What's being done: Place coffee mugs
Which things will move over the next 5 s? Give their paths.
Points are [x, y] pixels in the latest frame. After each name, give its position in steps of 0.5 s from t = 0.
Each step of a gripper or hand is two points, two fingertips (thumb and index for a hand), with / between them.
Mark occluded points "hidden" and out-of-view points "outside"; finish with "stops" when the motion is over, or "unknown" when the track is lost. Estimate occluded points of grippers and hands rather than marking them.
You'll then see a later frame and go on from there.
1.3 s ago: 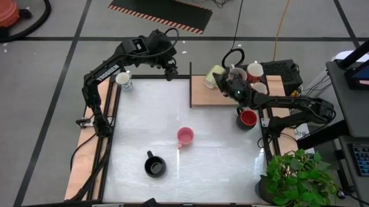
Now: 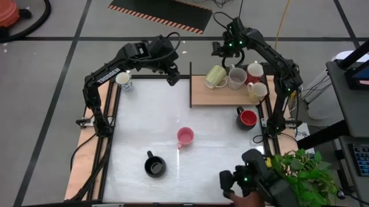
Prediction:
light green mug: [215, 77] [215, 78] [215, 79] [214, 80] [216, 74] [217, 69] [216, 72] [215, 76] [216, 79] [213, 83] [211, 86]
hand on the right: [231, 195]/[254, 191] [233, 197]/[255, 192] [236, 199]/[256, 192] [239, 201]/[258, 193] outside outside outside outside outside outside outside
robot's right gripper: [212, 55]/[219, 56] [214, 62]/[220, 63] [215, 64]/[220, 63] [215, 72]/[218, 72] [214, 70]/[214, 70] [216, 63]/[216, 63] [210, 71]/[211, 71] [212, 75]/[212, 75] [212, 80]/[213, 79] [210, 78]/[213, 76] [209, 80]/[211, 78]

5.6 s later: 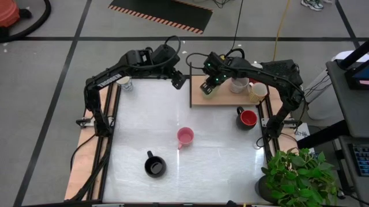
light green mug: [210, 89] [208, 90] [207, 91] [207, 92] [208, 92] [210, 88] [212, 83] [215, 79] stops
robot's left gripper: [175, 69]/[182, 76] [176, 71]/[183, 78] [176, 72]/[183, 79] [176, 71]/[183, 78] [178, 76]/[185, 82] [180, 81]/[188, 85] [183, 84]/[191, 88] [187, 89]/[194, 93] [186, 85]/[193, 90] [182, 78]/[189, 83] [180, 84]/[187, 90]
robot's right gripper: [207, 84]/[207, 84] [203, 90]/[206, 87] [206, 83]/[210, 78] [202, 104]/[202, 104] [198, 102]/[198, 102] [199, 96]/[199, 96] [202, 85]/[202, 85] [204, 82]/[204, 82] [216, 64]/[216, 64] [211, 58]/[211, 58] [222, 65]/[222, 65]

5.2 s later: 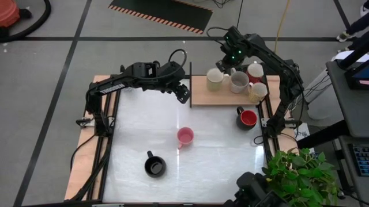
light green mug: [215, 79] [214, 79] [210, 79] [205, 78] [204, 79] [203, 79] [204, 81] [205, 81] [205, 81] [205, 81] [211, 75]
robot's left gripper: [181, 84]/[187, 90] [180, 84]/[186, 90] [179, 85]/[186, 92] [179, 82]/[186, 89] [179, 82]/[185, 89] [179, 82]/[185, 89] [179, 82]/[185, 89] [180, 86]/[186, 94] [181, 95]/[187, 102] [181, 97]/[187, 104] [182, 99]/[187, 107]
robot's right gripper: [225, 66]/[225, 66] [227, 77]/[227, 77] [227, 74]/[227, 74] [221, 67]/[221, 67] [219, 70]/[219, 70] [214, 79]/[214, 79] [207, 91]/[207, 91] [210, 75]/[212, 75] [208, 71]/[216, 70] [208, 74]/[213, 72] [216, 68]/[216, 68]

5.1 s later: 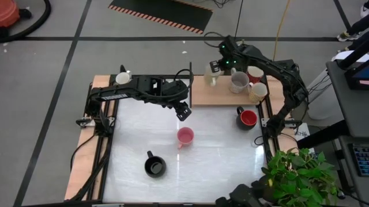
light green mug: [212, 74] [217, 76] [222, 78] [222, 80] [223, 80] [223, 80] [222, 80] [221, 79] [221, 79] [220, 79] [218, 76]
robot's left gripper: [182, 99]/[187, 107] [182, 99]/[187, 107] [181, 97]/[187, 104] [181, 97]/[187, 104] [181, 96]/[187, 103] [183, 94]/[188, 101] [189, 91]/[195, 98] [189, 91]/[194, 98] [188, 91]/[194, 98] [188, 90]/[194, 98] [187, 88]/[193, 94]
robot's right gripper: [220, 66]/[220, 66] [229, 67]/[229, 67] [229, 69]/[229, 69] [227, 71]/[230, 70] [230, 76]/[234, 72] [236, 93]/[236, 93] [237, 91]/[237, 91] [236, 89]/[236, 89] [233, 83]/[233, 83] [224, 85]/[224, 85] [220, 82]/[220, 82]

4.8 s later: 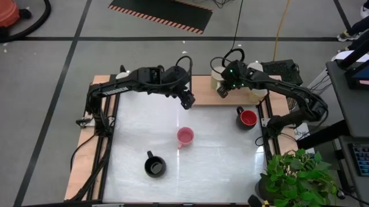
blue and white patterned mug: [125, 81] [125, 81] [125, 81] [125, 81] [125, 81] [125, 81] [125, 81] [141, 66] [161, 48] [183, 47] [196, 60]
robot's left gripper: [187, 88]/[193, 95] [187, 87]/[193, 93] [180, 93]/[185, 101] [153, 98]/[158, 104] [137, 80]/[144, 84] [125, 73]/[136, 79] [122, 82]/[130, 87] [136, 79]/[136, 79] [162, 52]/[162, 53] [186, 53]/[186, 53] [195, 66]/[196, 66]

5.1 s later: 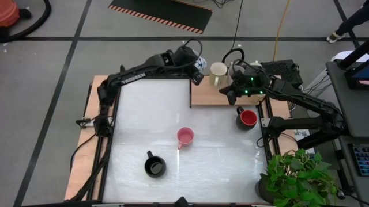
blue and white patterned mug: [198, 63] [198, 61] [198, 59] [197, 56] [200, 64] [201, 70] [202, 76] stops
robot's left gripper: [197, 69]/[198, 69] [201, 52]/[202, 52] [200, 48]/[201, 48] [198, 61]/[199, 61] [200, 69]/[201, 69] [201, 70]/[203, 71] [203, 71]/[204, 72] [202, 73]/[204, 74] [210, 87]/[211, 89] [209, 92]/[210, 94] [203, 90]/[204, 92]
robot's right gripper: [219, 90]/[219, 90] [220, 91]/[220, 91] [220, 92]/[220, 92] [221, 92]/[221, 92] [221, 94]/[221, 94] [221, 98]/[221, 98] [221, 99]/[221, 99] [221, 99]/[221, 99] [222, 94]/[222, 94] [224, 88]/[224, 88] [221, 88]/[221, 88]

